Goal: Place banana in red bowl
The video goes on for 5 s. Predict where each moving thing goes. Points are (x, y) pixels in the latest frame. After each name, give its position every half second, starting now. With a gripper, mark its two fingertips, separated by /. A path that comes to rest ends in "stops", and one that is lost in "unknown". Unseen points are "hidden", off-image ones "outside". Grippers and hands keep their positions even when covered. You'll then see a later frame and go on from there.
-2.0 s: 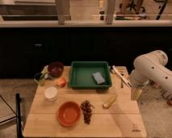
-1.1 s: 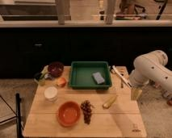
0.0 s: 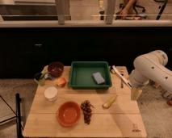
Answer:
robot's right gripper: (134, 100)/(129, 81) (134, 100)/(129, 81) (134, 100)/(129, 81) (134, 100)/(129, 81) (134, 100)/(129, 81) (134, 100)/(129, 81) (132, 106)/(126, 86) (131, 111)/(123, 91) (130, 115)/(121, 95) (128, 118)/(119, 99) (127, 119)/(117, 100)

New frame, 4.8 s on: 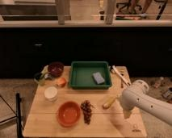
robot's right gripper: (127, 119)/(117, 100) (126, 119)/(116, 100) (124, 117)/(113, 99) (121, 113)/(110, 96) (120, 113)/(108, 97) (119, 113)/(108, 98) (119, 113)/(108, 98) (119, 113)/(109, 98) (118, 111)/(111, 101) (119, 111)/(111, 100) (116, 108)/(114, 103)

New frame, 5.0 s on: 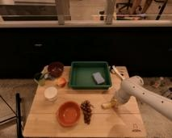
yellow banana: (110, 104) (110, 103) (110, 101) (110, 99) (109, 98) (109, 96) (109, 94) (109, 93) (109, 91) (109, 89) (109, 88)
robot's right gripper: (116, 108)/(114, 103) (117, 107)/(115, 105) (118, 106)/(117, 104) (117, 103)/(116, 101) (115, 101)/(114, 99) (114, 99)/(113, 97) (113, 96)/(112, 94) (113, 93)/(112, 92) (114, 92)/(112, 90) (113, 90)/(112, 88) (113, 88)/(111, 87)

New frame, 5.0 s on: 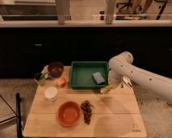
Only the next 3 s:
yellow banana: (109, 88) (108, 88) (99, 89) (90, 90) (83, 92) (80, 96) (78, 99)
robot's right gripper: (113, 88)/(111, 87) (112, 88)/(110, 86) (103, 88)/(102, 87) (92, 88)/(90, 87) (86, 90)/(83, 89) (84, 93)/(82, 92) (81, 94)/(78, 94)

